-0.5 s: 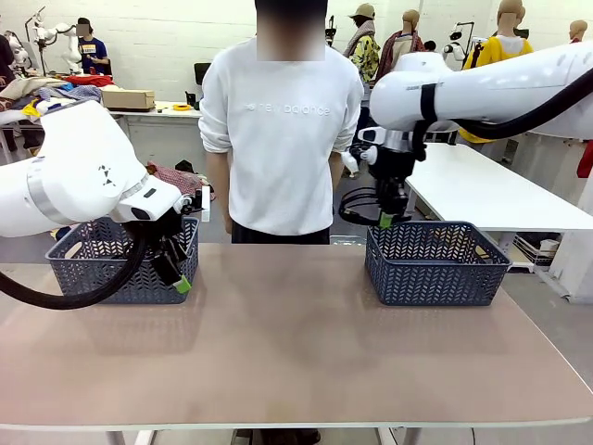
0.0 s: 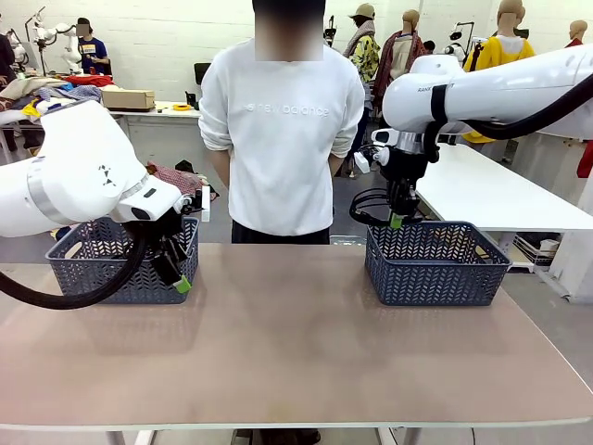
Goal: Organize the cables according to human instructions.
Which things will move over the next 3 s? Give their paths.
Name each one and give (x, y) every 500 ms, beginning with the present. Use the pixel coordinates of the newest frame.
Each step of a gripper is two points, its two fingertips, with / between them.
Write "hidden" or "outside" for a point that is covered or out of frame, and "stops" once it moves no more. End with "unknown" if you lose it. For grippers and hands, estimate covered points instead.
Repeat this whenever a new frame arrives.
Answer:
coiled black cable: (380, 209) (387, 210) (397, 212) (413, 221) (417, 233) (418, 248) (419, 264)
robot's right gripper: (394, 225)/(395, 227) (392, 225)/(393, 227) (414, 227)/(415, 229) (427, 238)/(429, 240) (430, 245)/(432, 247) (428, 244)/(435, 252) (428, 238)/(439, 252)

